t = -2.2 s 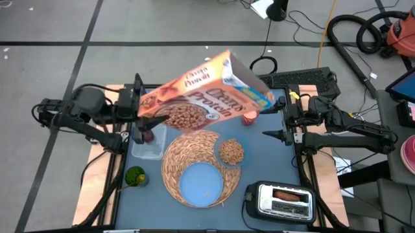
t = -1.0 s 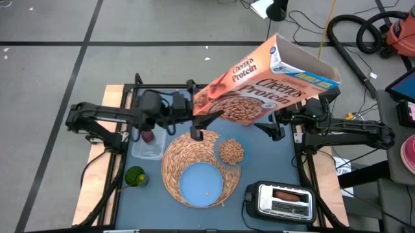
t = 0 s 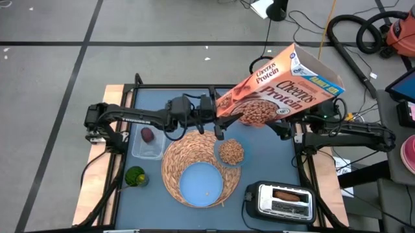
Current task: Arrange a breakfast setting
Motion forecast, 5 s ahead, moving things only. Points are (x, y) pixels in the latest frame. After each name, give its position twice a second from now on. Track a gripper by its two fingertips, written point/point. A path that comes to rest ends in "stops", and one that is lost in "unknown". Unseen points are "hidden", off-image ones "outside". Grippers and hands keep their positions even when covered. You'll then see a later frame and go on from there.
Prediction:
Cheerios cereal box: (281, 88) (281, 89) (281, 89) (277, 91) (266, 98) (260, 104) (253, 111) (251, 111) stops
robot's left gripper: (240, 101)/(243, 115) (241, 102)/(243, 116) (241, 102)/(243, 115) (237, 102)/(241, 122) (229, 97)/(233, 119) (229, 97)/(233, 119) (228, 104)/(231, 122) (228, 110)/(230, 118) stops
robot's right gripper: (265, 121)/(261, 100) (262, 117)/(260, 104) (262, 115)/(261, 107) (262, 116)/(260, 109) (258, 121)/(257, 114) (255, 124)/(254, 118) (251, 130)/(250, 123) stops

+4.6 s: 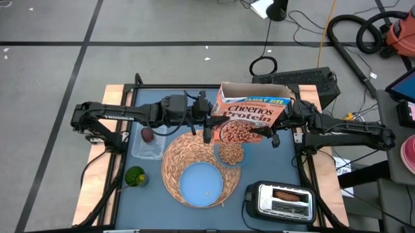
Cheerios cereal box: (250, 112) (250, 112) (248, 111) (242, 108) (230, 102) (194, 84) (160, 70) (159, 75) (158, 79) (158, 84) (160, 89)
robot's left gripper: (229, 112)/(229, 116) (228, 112)/(229, 116) (229, 114)/(229, 114) (228, 113)/(228, 114) (213, 107)/(214, 107) (178, 89)/(178, 89) (143, 79)/(143, 80) (150, 90)/(150, 90) (155, 91)/(155, 91) (153, 96)/(154, 96) (156, 102)/(156, 102)
robot's right gripper: (250, 130)/(248, 123) (250, 130)/(248, 123) (250, 131)/(248, 121) (251, 135)/(247, 118) (254, 135)/(250, 116) stops

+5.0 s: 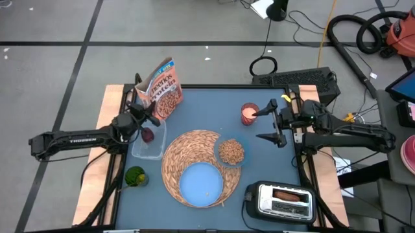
clear plastic container: (149, 139) (149, 139) (149, 139) (149, 139) (149, 139) (149, 139) (148, 143) (146, 150) stops
dark purple fruit: (147, 135) (147, 135) (147, 135) (147, 135) (147, 135) (147, 135) (146, 138) (145, 145) stops
robot's left gripper: (156, 102)/(156, 102) (156, 101)/(156, 102) (153, 100)/(159, 103) (151, 98)/(160, 103) (148, 92)/(157, 97) (145, 90)/(154, 95) (144, 86)/(152, 93) (147, 86)/(155, 93) (150, 89)/(159, 97) stops

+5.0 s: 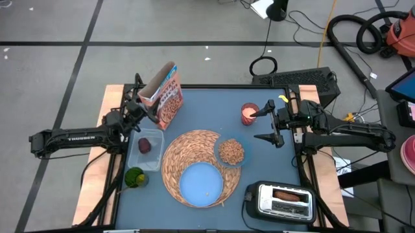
robot's left gripper: (151, 90)/(161, 98) (149, 89)/(162, 99) (148, 87)/(160, 97) (145, 85)/(157, 96) (140, 84)/(152, 95) (135, 85)/(146, 100) (153, 97)/(155, 118) (172, 114)/(171, 135) (180, 125)/(177, 144) (184, 128)/(182, 146) (184, 128)/(182, 146)
robot's right gripper: (254, 135)/(251, 116) (254, 135)/(251, 116) (254, 135)/(251, 116) (254, 135)/(251, 116) (254, 135)/(251, 116) (254, 135)/(251, 116) (255, 135)/(251, 118) (266, 145)/(255, 129) (273, 156)/(264, 140) (277, 187)/(278, 174) (284, 204)/(289, 191)

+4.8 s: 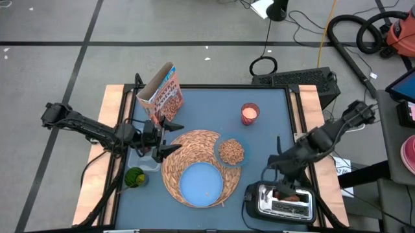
robot's right gripper: (280, 201)/(285, 188) (286, 205)/(290, 191) (285, 206)/(289, 190) (290, 210)/(294, 193) (288, 208)/(292, 190) (287, 216)/(288, 196) (287, 218)/(286, 198) (288, 216)/(288, 199) (289, 209)/(289, 202) (289, 206)/(289, 203) (290, 200)/(290, 197)

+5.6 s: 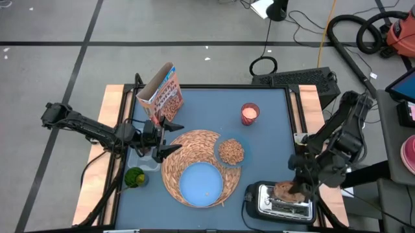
brown bread slice: (289, 192) (268, 187) (245, 185) (219, 188) (206, 188) (202, 185) stops
robot's right gripper: (291, 193)/(291, 191) (274, 185)/(273, 183) (246, 184)/(246, 181) (216, 189)/(216, 187) (200, 187)/(200, 185) (198, 183)/(198, 182) stops

